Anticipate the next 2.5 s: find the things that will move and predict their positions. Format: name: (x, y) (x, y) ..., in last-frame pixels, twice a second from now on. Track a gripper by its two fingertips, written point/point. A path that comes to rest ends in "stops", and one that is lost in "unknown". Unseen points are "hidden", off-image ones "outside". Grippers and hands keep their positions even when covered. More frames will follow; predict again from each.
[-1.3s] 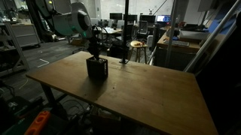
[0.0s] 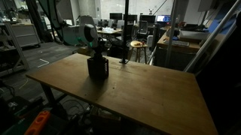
small dark object: hidden hidden hidden (96, 56) (91, 48) (87, 42)
gripper: (102, 68)/(101, 68) (102, 68)/(102, 67) (103, 65)/(102, 65) (97, 59)/(96, 58) (93, 51)/(92, 50) (88, 45)/(86, 43)

